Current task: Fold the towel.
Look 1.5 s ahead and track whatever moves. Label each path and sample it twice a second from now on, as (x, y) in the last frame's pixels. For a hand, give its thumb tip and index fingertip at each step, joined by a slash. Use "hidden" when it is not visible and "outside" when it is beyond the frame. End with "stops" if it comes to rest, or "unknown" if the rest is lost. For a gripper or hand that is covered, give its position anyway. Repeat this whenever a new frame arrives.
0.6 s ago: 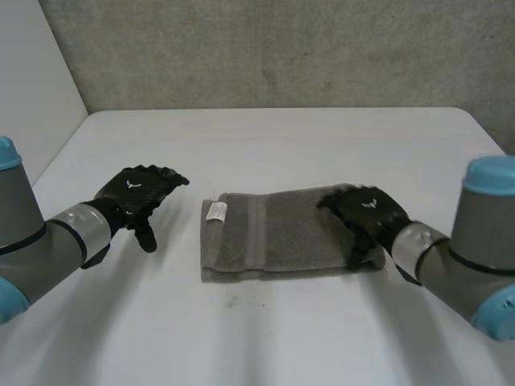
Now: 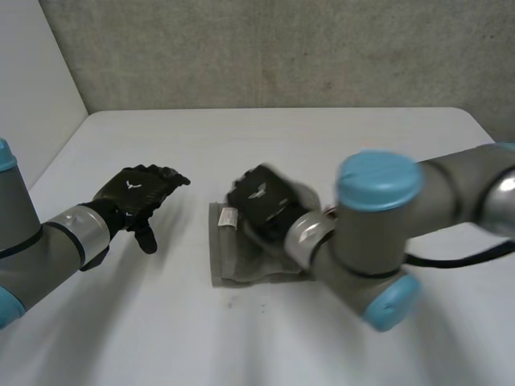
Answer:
gray towel: (264, 232) (267, 237) (265, 239) (251, 242)
left robot hand: (150, 250)/(188, 183) (185, 215)/(215, 141) (245, 242)/(266, 174) (208, 270)/(223, 206)
right robot hand: (245, 229)/(229, 199) (312, 230)/(284, 161) (334, 240)/(315, 169) (288, 263)/(264, 200)

